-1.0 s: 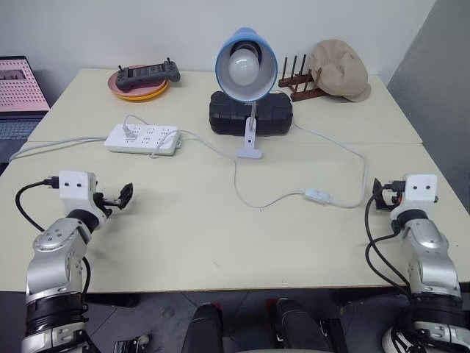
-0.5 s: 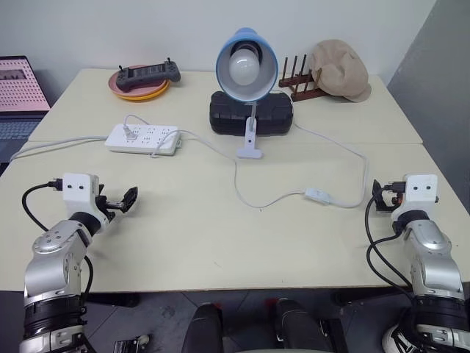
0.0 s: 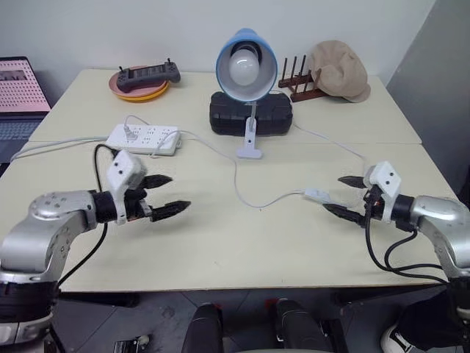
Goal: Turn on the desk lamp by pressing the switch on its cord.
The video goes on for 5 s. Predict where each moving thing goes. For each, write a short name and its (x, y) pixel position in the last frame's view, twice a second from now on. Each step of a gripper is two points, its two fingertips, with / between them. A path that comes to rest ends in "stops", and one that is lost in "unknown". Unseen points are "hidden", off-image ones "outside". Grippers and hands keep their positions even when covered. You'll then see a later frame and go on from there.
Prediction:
white inline cord switch: (318, 196) (318, 196) (316, 196) (291, 180) (265, 180) (256, 181) (253, 182) (254, 182) (253, 183) (260, 184) (259, 182)
left gripper: (191, 203)/(173, 179) (216, 212)/(207, 179) (223, 210)/(214, 177) (239, 192)/(228, 182) (253, 186)/(247, 183) (258, 184)/(254, 182) (258, 182)/(254, 180) (258, 182)/(253, 180) (256, 182)/(251, 179) (245, 175)/(247, 169) (231, 221)/(220, 215)
right gripper: (322, 204)/(338, 179) (318, 211)/(328, 187) (318, 204)/(323, 192) (293, 189)/(297, 178) (268, 188)/(272, 176) (259, 190)/(263, 176) (256, 191)/(260, 176) (257, 192)/(261, 177) (256, 192)/(259, 177) (262, 194)/(267, 180) (262, 192)/(266, 179)

